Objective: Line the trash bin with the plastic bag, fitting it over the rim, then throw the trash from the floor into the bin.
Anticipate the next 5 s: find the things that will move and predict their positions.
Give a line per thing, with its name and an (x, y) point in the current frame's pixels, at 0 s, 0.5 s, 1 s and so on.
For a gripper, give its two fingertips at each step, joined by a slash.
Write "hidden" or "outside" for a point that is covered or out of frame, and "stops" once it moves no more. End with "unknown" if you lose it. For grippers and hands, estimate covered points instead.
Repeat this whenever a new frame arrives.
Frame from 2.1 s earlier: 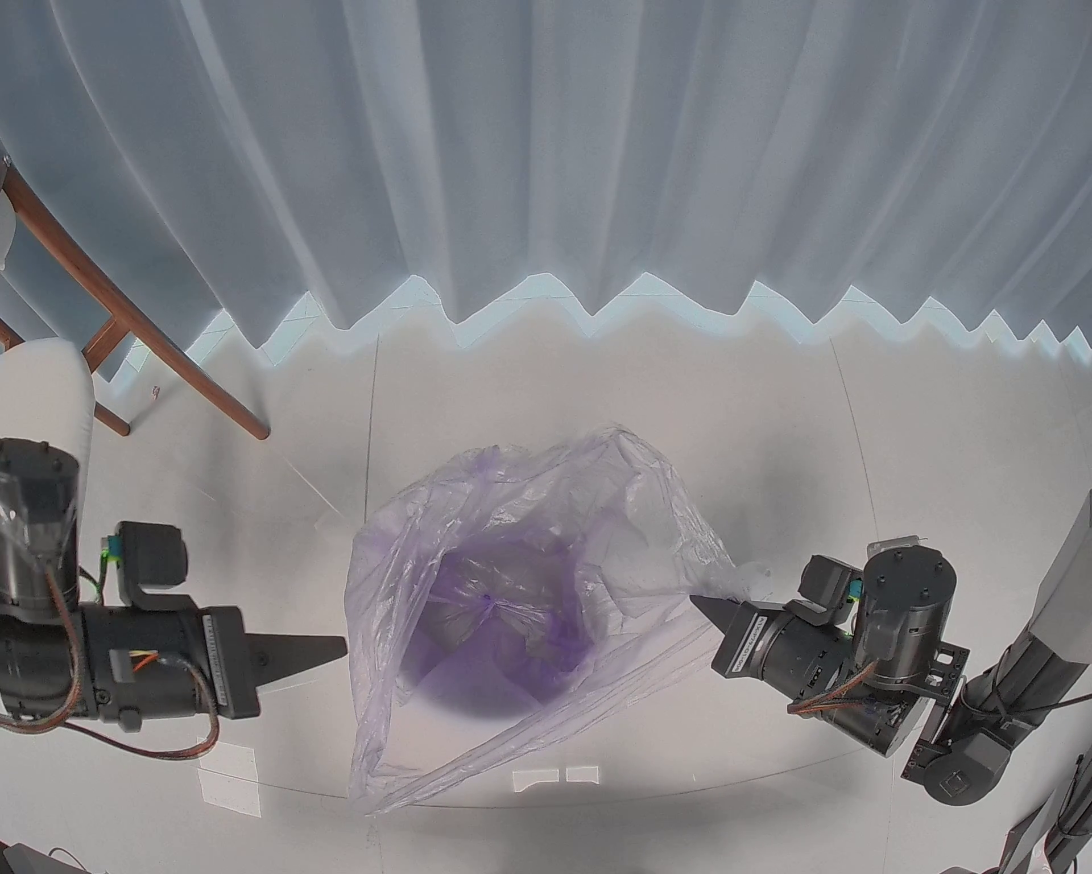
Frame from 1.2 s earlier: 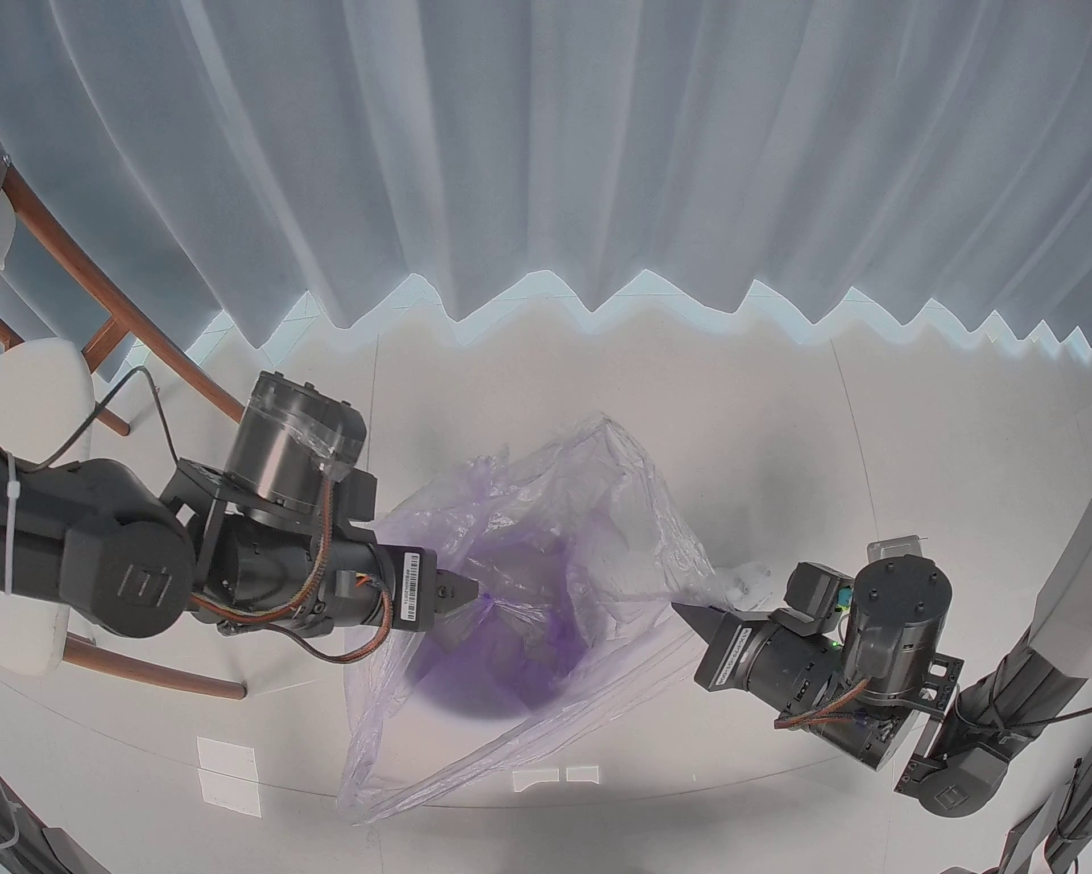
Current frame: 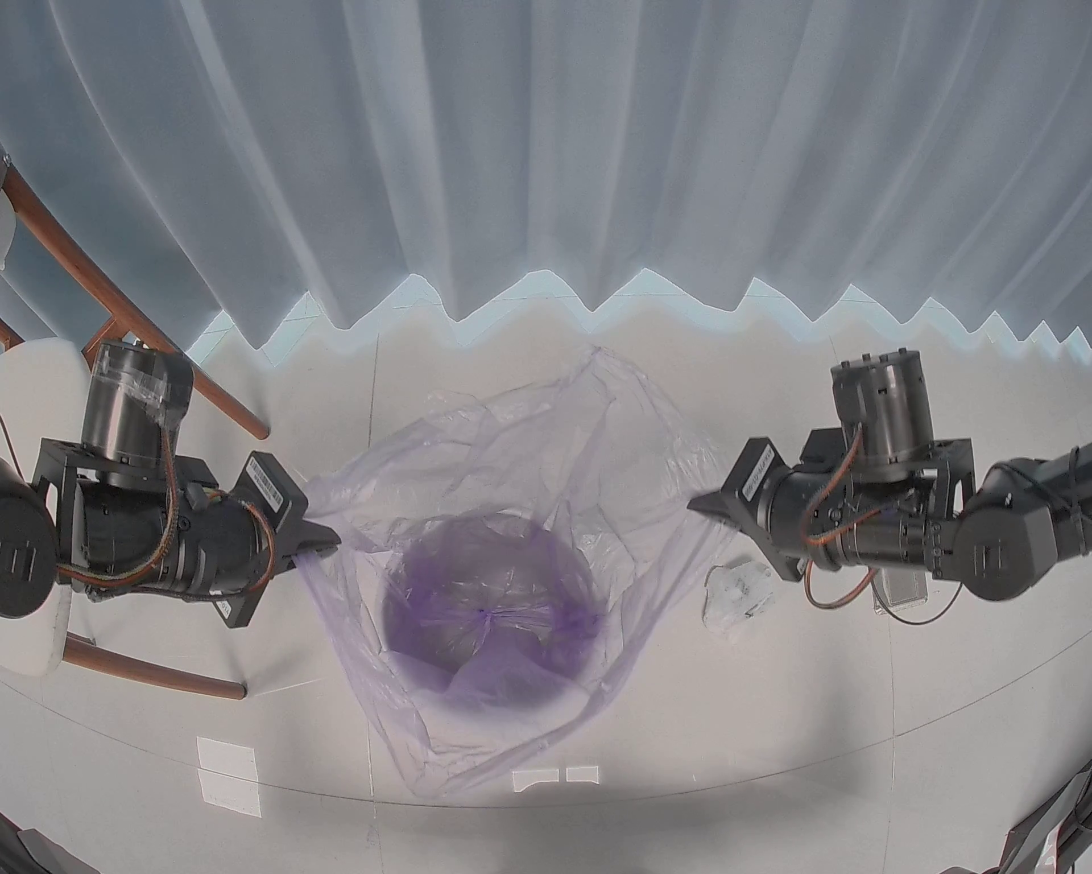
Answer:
purple plastic bag: (508, 570) (508, 526) (505, 531) (502, 536) (501, 532) (500, 529) (500, 522) (501, 522) (502, 521) (503, 523) (502, 535)
robot's left gripper: (335, 544)/(338, 539) (353, 505)/(355, 500) (362, 516)/(364, 512) (347, 550)/(349, 546) (342, 573)/(344, 570) (349, 563)/(350, 559) (349, 557)/(351, 553) (344, 585)/(346, 580) (311, 599)/(313, 594) (282, 589)/(283, 585) (277, 589)/(279, 585)
robot's right gripper: (696, 509)/(699, 513) (682, 489)/(685, 493) (675, 486)/(679, 489) (667, 532)/(670, 535) (663, 567)/(666, 569) (650, 543)/(653, 545) (632, 470)/(686, 540) (587, 433)/(647, 532) (669, 385)/(710, 485) (696, 404)/(728, 495) (752, 440)/(759, 508)

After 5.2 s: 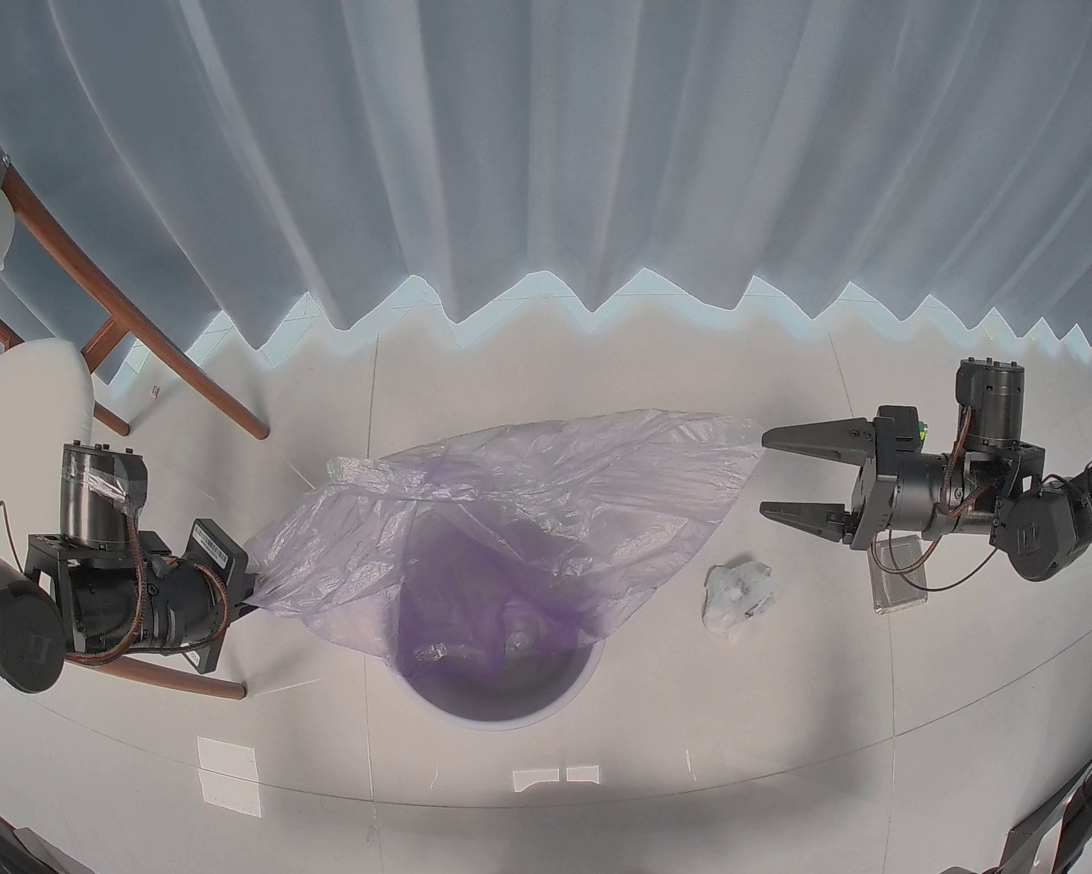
purple plastic bag: (502, 539) (498, 539) (485, 565) (477, 568) (473, 568) (472, 576) (461, 597) (453, 613) (455, 604) (461, 592) (471, 581)
robot's left gripper: (275, 589)/(277, 584) (308, 602)/(311, 598) (323, 646)/(326, 643) (316, 651)/(319, 648) (313, 651)/(316, 649) (315, 652)/(318, 650) (314, 641)/(317, 638) (319, 643)/(322, 641) (317, 659)/(320, 657) (309, 668)/(312, 666) (308, 673)/(311, 671)
robot's right gripper: (767, 450)/(766, 516) (655, 473)/(693, 560) (507, 334)/(556, 442) (485, 412)/(554, 506) (518, 502)/(592, 562) (453, 322)/(518, 398) (400, 495)/(480, 546) (454, 636)/(545, 675) (415, 590)/(502, 636) (385, 555)/(496, 640) (677, 679)/(821, 738)

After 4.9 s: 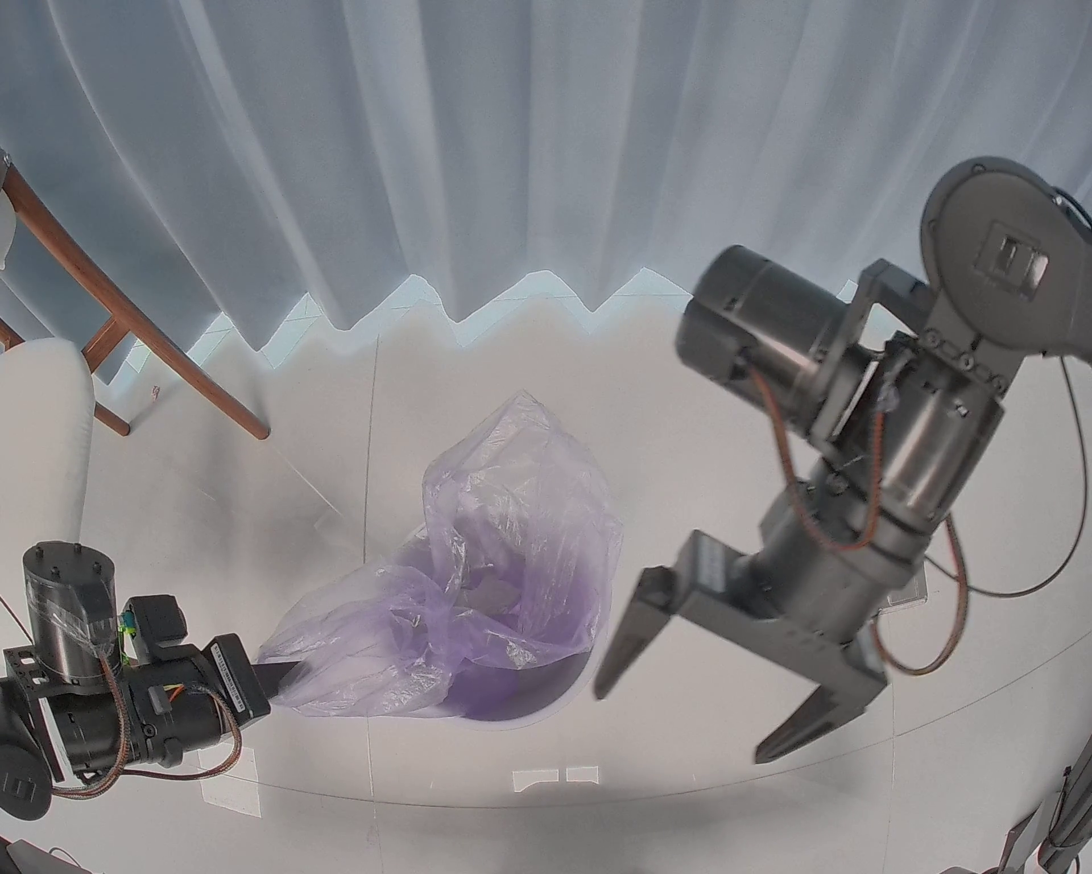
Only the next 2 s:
robot's right gripper: (604, 702)/(759, 763) (769, 634)/(875, 656) (643, 473)/(748, 497) (586, 518)/(698, 530) (538, 507)/(647, 521)

